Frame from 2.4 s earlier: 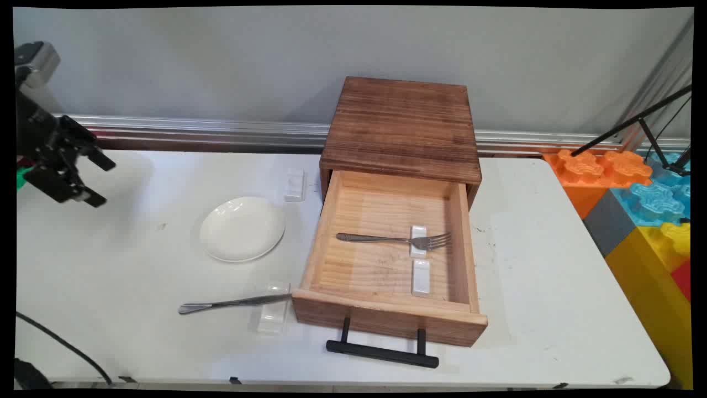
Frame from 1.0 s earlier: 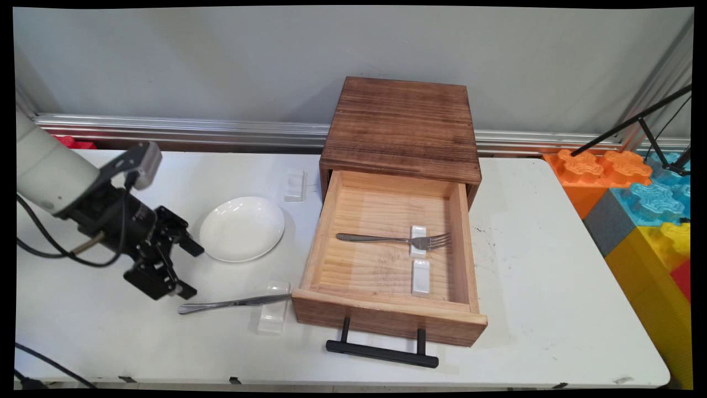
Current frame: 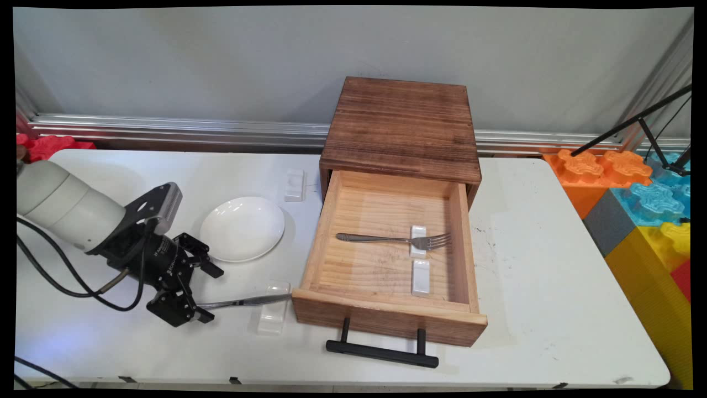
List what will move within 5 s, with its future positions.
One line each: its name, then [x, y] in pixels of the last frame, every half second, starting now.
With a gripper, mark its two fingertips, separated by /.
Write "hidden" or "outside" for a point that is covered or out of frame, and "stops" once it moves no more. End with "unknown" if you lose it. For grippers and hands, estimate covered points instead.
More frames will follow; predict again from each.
silver table knife: [235, 303] [235, 303] [235, 303] [235, 303] [235, 303] [235, 303] [236, 302] [234, 301] [229, 299] [220, 286] [220, 260]
black robot gripper: [221, 274]/[211, 318] [222, 276]/[211, 322] [219, 277]/[207, 322] [224, 278]/[211, 322] [229, 278]/[218, 322] [235, 281]/[226, 320] [239, 291]/[234, 311] [237, 297]/[234, 305] [229, 295]/[226, 304] [220, 281]/[217, 290] [221, 256]/[218, 265]

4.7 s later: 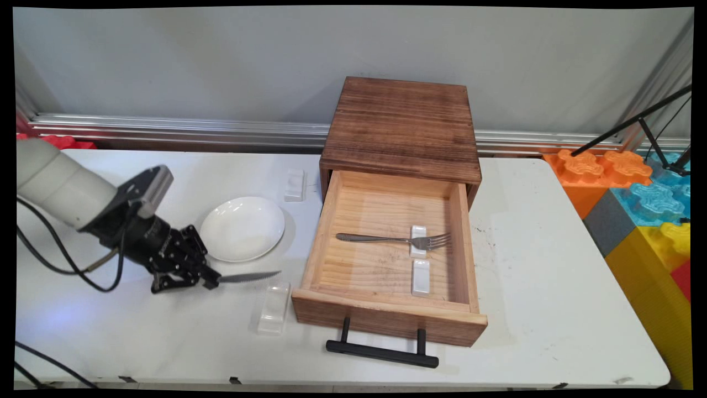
silver table knife: [218, 280] [222, 250] [241, 232] [271, 221] [303, 213] [339, 212] [362, 222] [383, 235] [389, 246] [394, 257] [397, 263]
black robot gripper: [218, 275]/[214, 284] [223, 246]/[219, 255] [241, 228]/[238, 237] [271, 217]/[268, 226] [303, 210]/[300, 219] [339, 209]/[335, 218] [362, 218]/[359, 227] [382, 230]/[380, 239] [388, 242]/[386, 250] [392, 253]/[391, 261] [395, 259]/[394, 268]

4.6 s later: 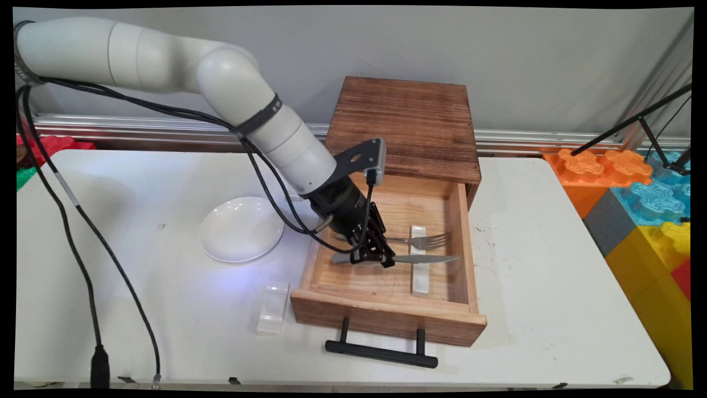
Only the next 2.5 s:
silver table knife: [395, 259] [398, 264] [397, 269] [393, 272] [390, 274] [388, 278]
black robot gripper: [393, 255]/[392, 263] [396, 260]/[394, 269] [395, 265]/[394, 273] [391, 269]/[390, 277] [388, 271]/[387, 279] [387, 271]/[386, 282]

